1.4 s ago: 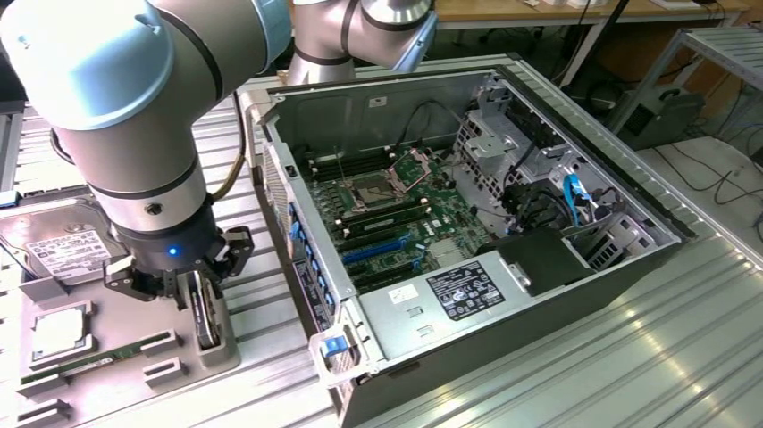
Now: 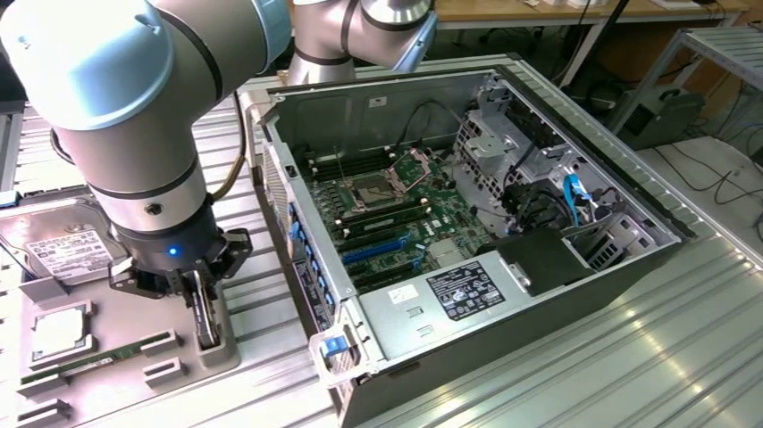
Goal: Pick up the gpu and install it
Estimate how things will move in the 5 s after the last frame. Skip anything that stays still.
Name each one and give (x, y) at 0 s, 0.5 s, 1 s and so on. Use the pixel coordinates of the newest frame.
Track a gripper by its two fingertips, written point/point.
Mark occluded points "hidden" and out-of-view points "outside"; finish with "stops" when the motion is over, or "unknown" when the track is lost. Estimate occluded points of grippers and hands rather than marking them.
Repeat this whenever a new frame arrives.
black graphics card: (202, 300) (202, 300) (202, 300) (202, 300) (202, 300) (197, 291) (192, 281) (187, 271) (181, 260) (171, 235) (162, 213)
gripper: (211, 295)/(192, 301) (210, 295)/(193, 301) (210, 295)/(193, 301) (210, 295)/(193, 301) (210, 295)/(193, 300) (209, 292)/(192, 298) (208, 289)/(190, 294) (203, 276)/(185, 281) (193, 250)/(173, 255) (184, 226)/(162, 231) (175, 203)/(151, 208)

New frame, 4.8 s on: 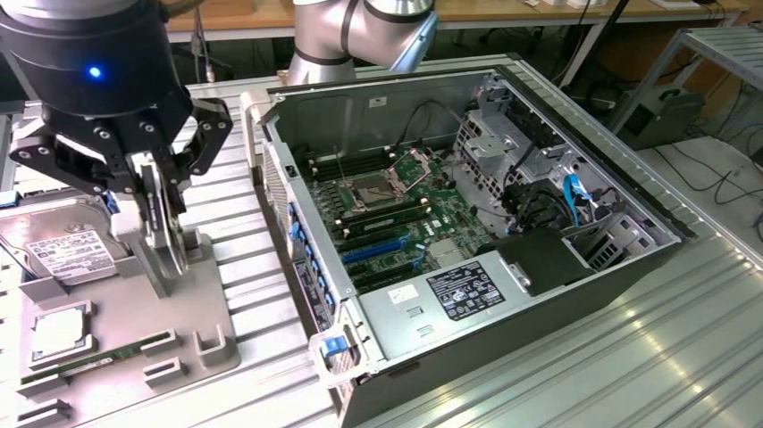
black graphics card: (163, 216) (160, 207) (156, 197) (152, 186) (148, 176) (146, 171) (148, 168) (151, 168) (162, 166) (172, 164) (184, 162)
gripper: (177, 206)/(153, 211) (173, 198)/(149, 203) (170, 188)/(145, 193) (166, 178)/(140, 183) (162, 167)/(135, 172) (160, 161)/(132, 166) (160, 161)/(132, 166) (164, 160)/(137, 165) (175, 158)/(148, 163) (184, 157)/(158, 161) (193, 155)/(167, 160)

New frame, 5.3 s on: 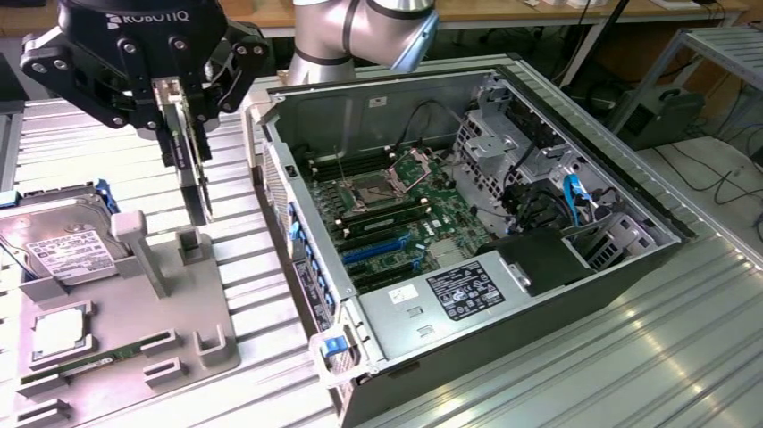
black graphics card: (191, 160) (198, 159) (207, 157) (217, 155) (228, 153) (237, 152) (246, 151) (256, 149) (265, 148) (275, 146) (285, 144)
gripper: (201, 154)/(176, 158) (209, 152)/(184, 157) (219, 151)/(194, 155) (227, 149)/(203, 154) (236, 148)/(212, 152) (245, 146)/(221, 151) (254, 145)/(231, 149) (263, 143)/(240, 147) (272, 142)/(250, 146) (280, 140)/(258, 144) (288, 139)/(267, 143)

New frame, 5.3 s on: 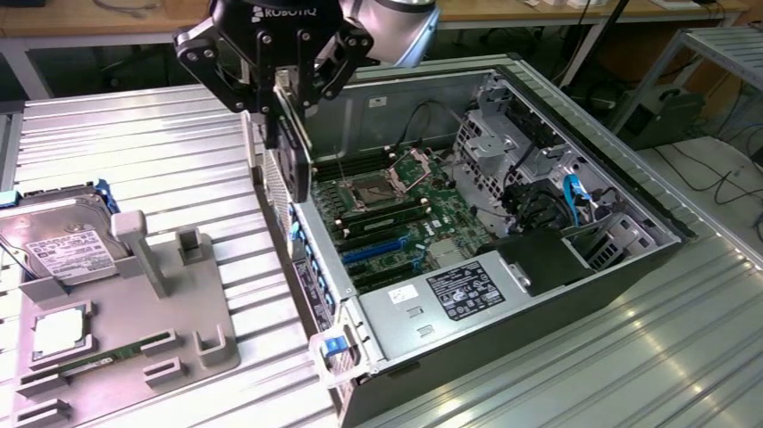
black graphics card: (291, 143) (303, 141) (314, 139) (325, 138) (334, 136) (343, 135) (352, 134) (360, 132) (368, 131) (376, 130) (383, 129)
gripper: (295, 138)/(273, 142) (306, 136)/(285, 140) (317, 134)/(296, 138) (326, 133)/(305, 136) (334, 131)/(314, 135) (343, 130)/(323, 133) (351, 128)/(332, 132) (359, 127)/(341, 130) (367, 126)/(349, 129) (374, 124)/(356, 128) (380, 123)/(363, 127)

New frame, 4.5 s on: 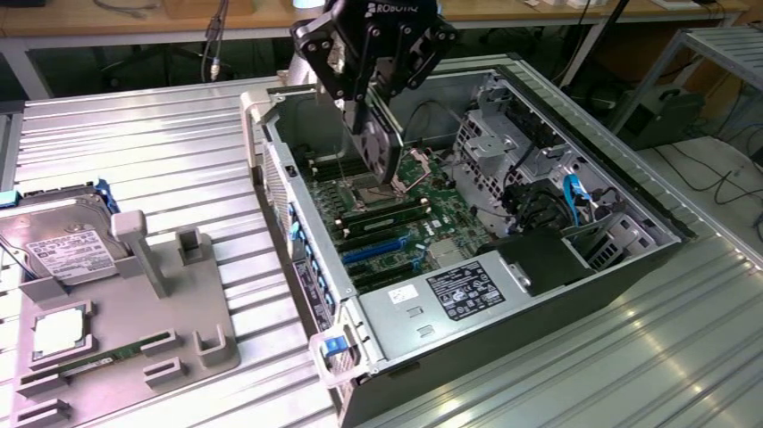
black graphics card: (376, 130) (383, 129) (390, 128) (397, 126) (406, 125) (414, 123) (423, 122) (432, 120) (439, 120) (445, 119) (451, 118)
gripper: (374, 124)/(356, 128) (380, 123)/(363, 127) (388, 122)/(370, 125) (396, 121)/(378, 124) (403, 119)/(386, 122) (414, 118)/(397, 121) (422, 116)/(406, 119) (430, 115)/(415, 118) (437, 114)/(421, 116) (443, 113)/(427, 115) (449, 112)/(433, 115)

